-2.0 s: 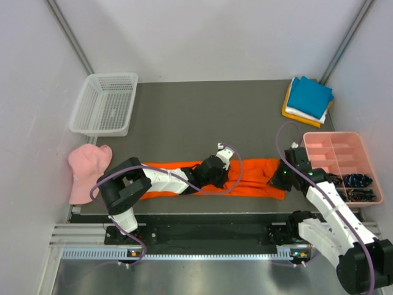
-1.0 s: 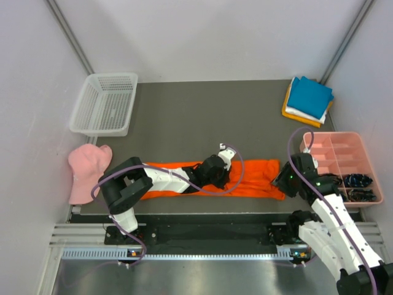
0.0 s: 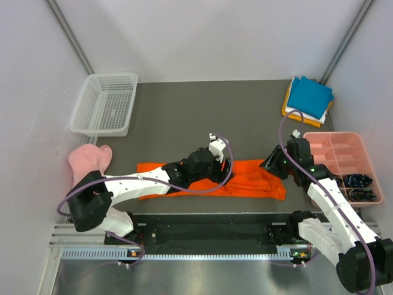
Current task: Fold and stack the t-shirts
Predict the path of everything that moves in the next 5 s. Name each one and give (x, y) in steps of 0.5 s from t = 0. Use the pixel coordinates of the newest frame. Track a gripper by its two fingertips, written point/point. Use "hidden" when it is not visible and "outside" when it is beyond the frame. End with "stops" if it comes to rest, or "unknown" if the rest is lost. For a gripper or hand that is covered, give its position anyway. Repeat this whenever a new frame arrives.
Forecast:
robot's left gripper: (222, 168)/(233, 175) (222, 174)/(237, 184) (224, 177)/(239, 187) (223, 177)/(238, 187) (220, 175)/(236, 185) (224, 165)/(239, 176) (223, 166)/(239, 177) (222, 166)/(239, 177) (235, 167)/(249, 179) (241, 187)/(250, 196) (239, 192)/(248, 200)
robot's right gripper: (261, 166)/(267, 169) (249, 180)/(255, 183) (252, 184)/(259, 188) (258, 186)/(265, 192) (262, 192)/(269, 198) (261, 179)/(269, 184) (254, 175)/(261, 181) (254, 181)/(262, 186) stops

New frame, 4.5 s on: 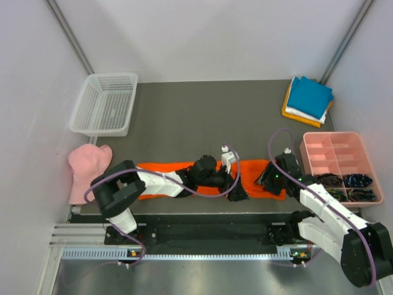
robot's left gripper: (240, 188)/(250, 197) (238, 192)/(248, 200) (237, 188)/(246, 197) (244, 183)/(252, 191) (233, 186)/(241, 191) (224, 188)/(234, 194) (201, 149)/(213, 159) (190, 156)/(205, 164) stops
robot's right gripper: (256, 182)/(264, 187) (256, 183)/(264, 188) (256, 183)/(264, 188) (257, 183)/(264, 188) (256, 183)/(264, 188) (257, 183)/(265, 188) (260, 172)/(268, 177) (264, 153)/(274, 159) (275, 147)/(283, 153) (277, 160)/(284, 166) (276, 161)/(283, 166)

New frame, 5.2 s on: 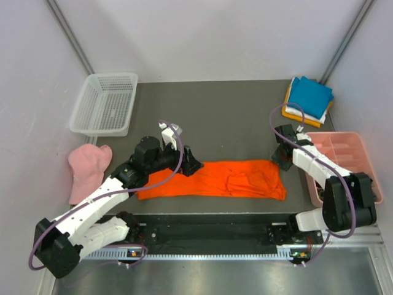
orange t-shirt: (212, 179) (212, 177) (213, 174) (213, 168) (212, 159) (211, 153) stops
robot's left gripper: (188, 157)/(203, 164) (188, 158)/(202, 164) (186, 158)/(201, 165) (184, 158)/(200, 164) (182, 157)/(199, 162) (181, 156)/(197, 161) (178, 155)/(195, 160) (171, 154)/(189, 157) (166, 147)/(185, 147) (166, 149)/(184, 149) (159, 166)/(175, 164)
robot's right gripper: (276, 162)/(281, 166) (276, 164)/(277, 164) (272, 156)/(272, 156) (266, 135)/(266, 135) (254, 113)/(254, 113) (244, 105)/(244, 105) (244, 96)/(253, 98) (256, 84)/(269, 88) (234, 144)/(248, 148) (208, 191)/(221, 193) (214, 182)/(227, 186)

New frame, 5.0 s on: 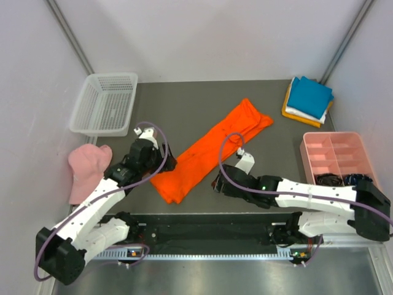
orange t-shirt: (209, 151) (209, 151) (209, 151) (209, 151) (209, 151) (209, 151) (206, 151) (202, 151) (199, 148) stops
robot's left gripper: (160, 164)/(176, 162) (154, 153)/(169, 153) (151, 158)/(164, 162) (154, 159)/(167, 162) (156, 160)/(170, 164) (154, 157)/(174, 163) (153, 156)/(173, 162) (152, 156)/(172, 161) (151, 158)/(171, 162) (148, 158)/(168, 163) (152, 162)/(172, 167)
robot's right gripper: (213, 183)/(226, 186) (220, 179)/(234, 182) (224, 179)/(238, 182) (241, 157)/(254, 164) (244, 143)/(256, 150) (256, 144)/(274, 154) (256, 139)/(274, 146) (242, 125)/(260, 130) (227, 116)/(245, 119) (238, 120)/(257, 123) (248, 132)/(268, 137)

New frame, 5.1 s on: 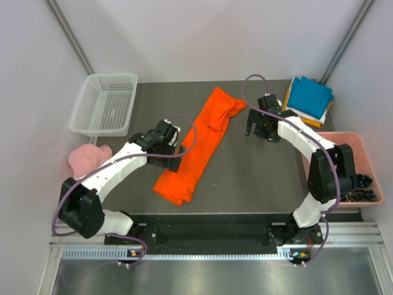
orange t-shirt: (198, 147) (198, 147) (198, 147) (198, 147) (205, 152) (217, 156) (225, 159) stops
robot's left gripper: (156, 164)/(175, 170) (150, 160)/(169, 168) (142, 151)/(161, 157) (146, 154)/(164, 160) (166, 164)/(182, 176) (192, 175)/(209, 187) (210, 177)/(226, 189) (179, 157)/(199, 166) (184, 181)/(201, 192) (200, 200)/(213, 210) (206, 202)/(215, 209)
robot's right gripper: (248, 135)/(268, 139) (244, 136)/(264, 141) (243, 139)/(263, 144) (243, 139)/(263, 143) (244, 139)/(264, 143) (249, 138)/(270, 143) (254, 138)/(275, 143) (251, 137)/(272, 143) (249, 145)/(269, 150) (248, 147)/(269, 153) (248, 150)/(269, 155)

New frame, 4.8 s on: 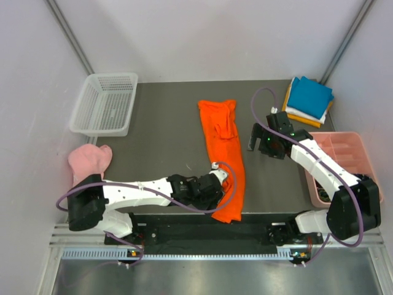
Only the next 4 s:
orange t-shirt: (225, 159) (225, 159) (225, 159) (224, 159) (222, 159) (219, 160) (214, 162) stops
robot's left gripper: (203, 202)/(214, 210) (206, 201)/(215, 208) (205, 201)/(211, 205) (208, 203)/(208, 203) (206, 202)/(206, 202) (200, 204)/(200, 204) (189, 211)/(189, 211) (182, 216)/(182, 216) (178, 207)/(197, 214)
robot's right gripper: (248, 149)/(269, 154) (249, 150)/(269, 155) (249, 150)/(269, 155) (249, 150)/(269, 156) (248, 150)/(268, 156) (246, 151)/(266, 157) (237, 149)/(257, 154) (232, 144)/(251, 149) (230, 142)/(250, 146)

